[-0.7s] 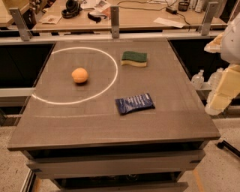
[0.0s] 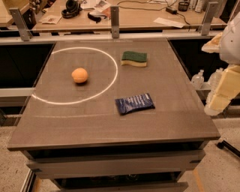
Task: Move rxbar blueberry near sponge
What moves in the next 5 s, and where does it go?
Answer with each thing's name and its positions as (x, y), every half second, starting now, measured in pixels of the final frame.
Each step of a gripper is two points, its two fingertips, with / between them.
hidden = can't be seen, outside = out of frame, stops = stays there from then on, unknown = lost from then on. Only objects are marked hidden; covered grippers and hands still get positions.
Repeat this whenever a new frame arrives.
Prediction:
robot gripper: (202, 49)/(209, 113) (188, 57)/(199, 119) (173, 64)/(189, 124) (161, 65)/(178, 124) (157, 66)/(174, 123) (147, 70)/(166, 123) (139, 72)/(160, 123) (135, 73)/(155, 122) (135, 75)/(154, 121) (136, 83)/(152, 122) (140, 96)/(147, 119)

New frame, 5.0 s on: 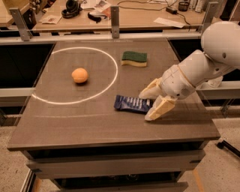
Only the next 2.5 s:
blue RXBAR snack bar: (134, 105) (132, 105) (130, 105) stops
robot gripper: (140, 96)/(147, 119) (141, 99)/(146, 115) (143, 103)/(146, 111) (143, 105)/(146, 108) (145, 91)/(149, 119) (146, 77)/(152, 129)

